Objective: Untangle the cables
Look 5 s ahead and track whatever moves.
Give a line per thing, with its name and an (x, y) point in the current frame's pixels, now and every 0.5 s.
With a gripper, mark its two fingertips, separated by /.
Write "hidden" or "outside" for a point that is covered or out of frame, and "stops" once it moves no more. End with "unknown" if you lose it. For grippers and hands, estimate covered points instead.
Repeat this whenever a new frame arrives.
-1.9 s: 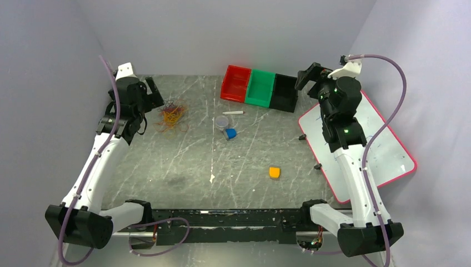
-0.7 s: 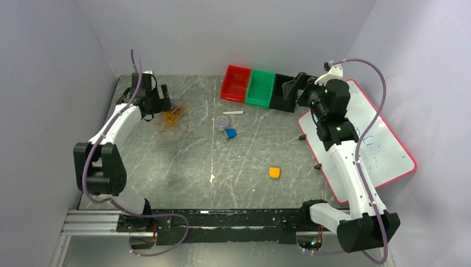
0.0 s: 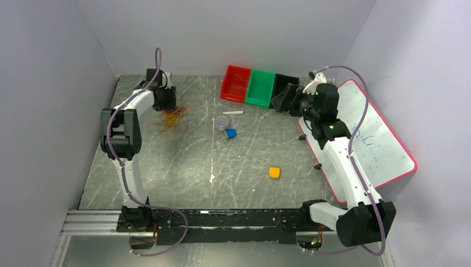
red bin: (235, 83) (235, 83) (235, 83) (235, 83) (235, 83) (232, 85) (222, 96) (214, 105) stops
green bin: (261, 88) (261, 88) (261, 88) (261, 88) (261, 88) (257, 89) (247, 99) (241, 107) stops
black bin: (284, 93) (284, 93) (284, 93) (284, 93) (284, 93) (281, 94) (273, 102) (267, 108) stops
orange cable: (173, 117) (181, 134) (188, 150) (188, 150) (188, 150) (188, 150) (188, 150) (189, 151) (189, 151) (197, 154) (207, 157)
orange cable: (171, 121) (176, 139) (181, 156) (181, 156) (181, 156) (181, 156) (181, 156) (181, 156) (181, 156) (186, 160) (197, 162)
yellow cable: (172, 118) (180, 136) (187, 154) (187, 154) (187, 154) (187, 154) (187, 154) (187, 154) (187, 155) (192, 160) (201, 161)
dark purple cable: (171, 111) (181, 129) (191, 147) (191, 148) (191, 148) (191, 148) (191, 148) (192, 148) (194, 150) (203, 155) (213, 159)
robot's left gripper: (165, 109)/(176, 109) (181, 122)/(181, 122) (185, 143)/(188, 143) (180, 132)/(191, 133) (177, 129)/(189, 130) (168, 125)/(179, 126) (167, 125)/(177, 125) (169, 125)/(180, 125) (180, 136)/(191, 135) (201, 156)/(210, 157) (203, 147)/(215, 149)
robot's right gripper: (273, 100)/(291, 102) (274, 101)/(292, 105) (273, 102)/(291, 106) (268, 87)/(286, 92) (267, 85)/(279, 88) (269, 91)/(273, 91) (257, 100)/(261, 100) (249, 103)/(262, 103) (254, 102)/(270, 103) (255, 117)/(270, 117) (250, 124)/(265, 123)

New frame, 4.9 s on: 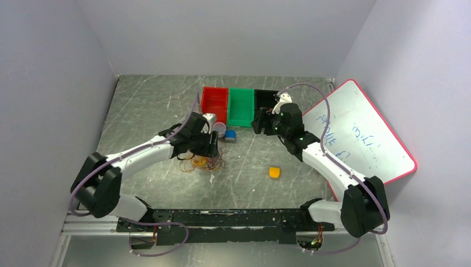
orange cable: (207, 157) (207, 157) (207, 157) (207, 157) (207, 157) (208, 154) (217, 146) (235, 131) (255, 115) (276, 104) (291, 86)
robot's left gripper: (206, 151)/(218, 154) (194, 141)/(206, 142) (196, 142)/(208, 143) (198, 141)/(209, 143) (199, 141)/(210, 143) (202, 144)/(215, 145) (205, 150)/(215, 151) (204, 150)/(213, 151) (203, 150)/(213, 150) (206, 148)/(211, 148) (209, 147)/(210, 147)
robot's right gripper: (252, 123)/(266, 122) (231, 140)/(241, 137) (222, 143)/(229, 141) (221, 146)/(226, 146) (219, 145)/(221, 144) (221, 134)/(221, 134) (227, 124)/(227, 124) (248, 108)/(248, 108) (273, 88)/(273, 88) (292, 78)/(292, 78) (308, 68)/(308, 68)

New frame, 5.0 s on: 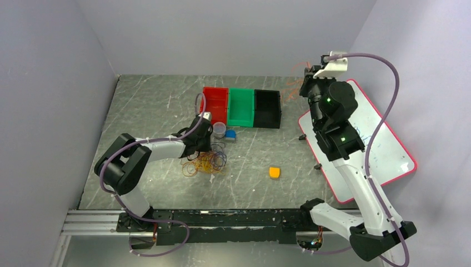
orange cable: (292, 86) (277, 99) (270, 93) (267, 97) (264, 100) (265, 101) (267, 103) (270, 103) (270, 103) (267, 103) (267, 107)
robot's left gripper: (209, 147)/(210, 147) (200, 147)/(209, 148) (193, 137)/(205, 139) (188, 136)/(201, 138) (188, 134)/(200, 136) (190, 136)/(202, 138) (193, 137)/(204, 139) stops
robot's right gripper: (308, 68)/(308, 68) (296, 69)/(296, 69) (283, 68)/(284, 68) (281, 74)/(281, 74) (274, 83)/(274, 83) (280, 88)/(280, 88) (284, 92)/(284, 92) (286, 86)/(286, 86) (286, 82)/(286, 82) (269, 91)/(270, 91) (264, 104)/(264, 104)

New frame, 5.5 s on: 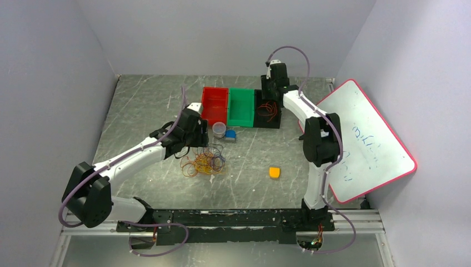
orange cable: (198, 165) (198, 165) (198, 165) (198, 165) (198, 165) (198, 164) (194, 149) (190, 134) (191, 128) (194, 123) (194, 114)
yellow cable: (205, 164) (205, 164) (205, 164) (205, 164) (205, 164) (205, 164) (197, 153) (190, 142) (194, 140) (196, 144) (196, 151)
dark purple cable: (213, 156) (213, 156) (213, 156) (213, 156) (213, 156) (212, 156) (208, 149) (206, 142) (206, 144) stops
robot's left gripper: (195, 139)/(208, 140) (190, 152)/(205, 149) (189, 146)/(203, 144) (178, 144)/(190, 142) (172, 161)/(185, 158) (180, 161)/(181, 161) (180, 132)/(180, 132) (180, 111)/(180, 111) (186, 102)/(186, 102) (196, 102)/(196, 102) (195, 92)/(196, 92)
robot's right gripper: (264, 94)/(271, 93) (266, 94)/(277, 93) (266, 98)/(277, 97) (264, 106)/(274, 105) (261, 111)/(271, 110) (258, 115)/(267, 113) (245, 117)/(255, 114) (216, 122)/(225, 116) (195, 122)/(204, 112) (189, 122)/(197, 109) (185, 131)/(191, 122)

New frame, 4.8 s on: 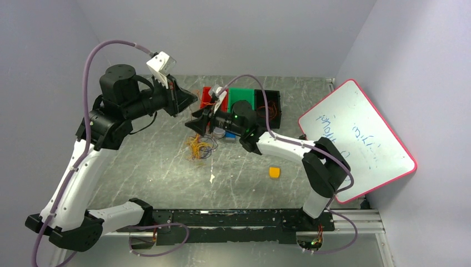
orange cable: (195, 120) (191, 98) (185, 76) (177, 69) (173, 69) (164, 62) (155, 58) (172, 65) (177, 69) (183, 76) (204, 87)
yellow cable: (197, 148) (196, 154) (198, 156) (206, 160) (217, 166) (223, 170) (224, 171) (227, 173) stops
dark purple cable: (206, 146) (203, 146) (203, 146) (207, 149) (213, 153) (215, 154) stops
robot's left gripper: (197, 97)/(197, 97) (191, 71)/(192, 72) (174, 26)/(174, 27) outside outside outside outside outside outside (153, 1)/(154, 1) (170, 35)/(172, 36)
robot's right gripper: (185, 124)/(191, 114) (190, 151)/(195, 145) (196, 164)/(202, 158) (204, 170)/(210, 164) (219, 177)/(225, 171) (227, 179)/(234, 173) (224, 161)/(236, 150) (217, 127)/(232, 112) (188, 104)/(200, 86) (183, 86)/(185, 83) (204, 90)/(204, 90)

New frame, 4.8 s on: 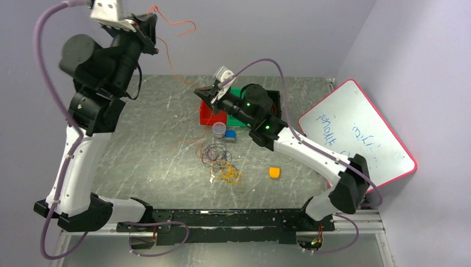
orange cable: (190, 83) (233, 97) (269, 100) (268, 103) (268, 104) (268, 107) (268, 109) stops
robot's left gripper: (156, 14)/(156, 14) (187, 70)/(198, 71) (193, 91)/(205, 93) (192, 113)/(205, 114) (192, 115)/(205, 116) (191, 119)/(204, 120) (191, 121)/(204, 122) (191, 123)/(204, 123) (192, 124)/(205, 124) (193, 125)/(205, 125) (193, 128)/(205, 127)
robot's right gripper: (195, 90)/(195, 90) (235, 74)/(235, 74) (268, 63)/(268, 63) (274, 64)/(275, 64) (276, 65)/(277, 65) (275, 75)/(276, 75) (270, 89)/(271, 89) (264, 98)/(269, 98) (263, 92)/(275, 91) (269, 100)/(276, 101) (268, 113)/(270, 114)

